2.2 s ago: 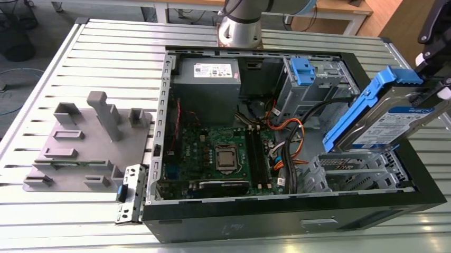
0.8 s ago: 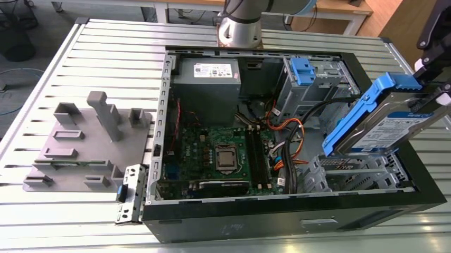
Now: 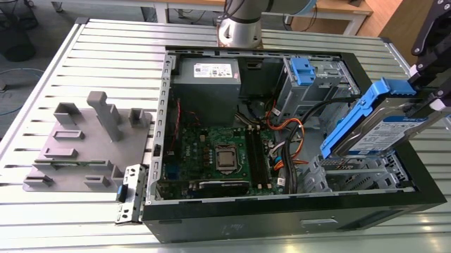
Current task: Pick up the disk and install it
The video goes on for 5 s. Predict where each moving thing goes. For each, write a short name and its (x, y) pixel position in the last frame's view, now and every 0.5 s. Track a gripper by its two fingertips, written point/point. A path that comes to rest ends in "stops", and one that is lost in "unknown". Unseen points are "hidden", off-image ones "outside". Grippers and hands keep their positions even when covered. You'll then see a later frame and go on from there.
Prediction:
gripper: (403, 95)/(413, 112) (405, 96)/(415, 112) (405, 97)/(415, 114) (404, 100)/(414, 116) (403, 102)/(413, 118) stops

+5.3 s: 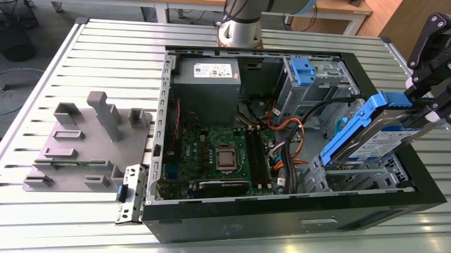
gripper: (400, 105)/(410, 122) (400, 106)/(410, 122) (400, 106)/(410, 122) (400, 106)/(410, 122) (400, 106)/(410, 122) (399, 107)/(409, 123) (397, 109)/(406, 126) (393, 113)/(402, 128) stops

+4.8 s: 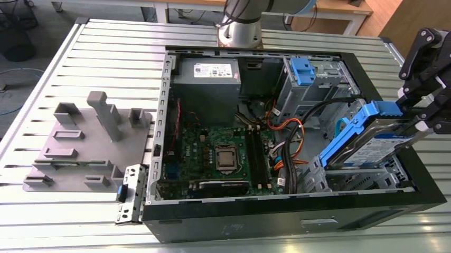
hard disk in blue caddy: (375, 134) (373, 137) (370, 139) (368, 142) (366, 145) (363, 147) (361, 150) (358, 152) (356, 154) (354, 156) (351, 159)
gripper: (393, 114)/(402, 130) (390, 117)/(398, 133) (386, 121)/(394, 136) (382, 125)/(389, 140) (378, 129)/(385, 144) (374, 132)/(381, 147) (370, 136)/(377, 150) (366, 139)/(373, 154) (363, 142)/(369, 157) (360, 145)/(366, 160) (357, 148)/(362, 162)

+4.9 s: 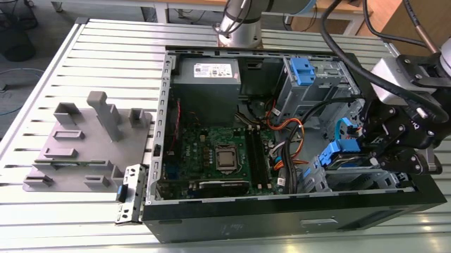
hard disk in blue caddy: (352, 158) (349, 161) (348, 161) (347, 163) (345, 166) (342, 169) stops

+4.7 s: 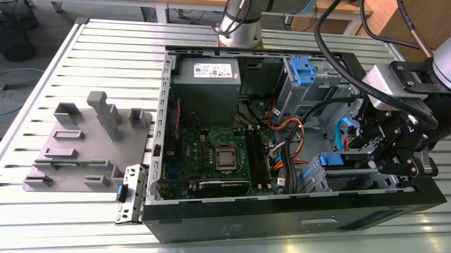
gripper: (356, 147)/(363, 165) (356, 147)/(363, 165) (358, 145)/(365, 163) (360, 143)/(368, 161) (360, 142)/(368, 161) (361, 141)/(369, 160) (362, 140)/(370, 159) (362, 140)/(370, 159) (361, 138)/(369, 157) (360, 135)/(368, 154) (360, 135)/(368, 153)

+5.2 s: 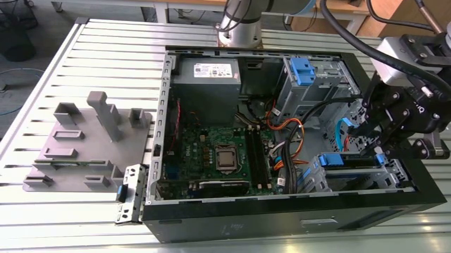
gripper: (360, 134)/(368, 152) (361, 133)/(369, 151) (360, 131)/(367, 148) (358, 127)/(366, 145) (357, 126)/(364, 143) (355, 123)/(362, 140) stops

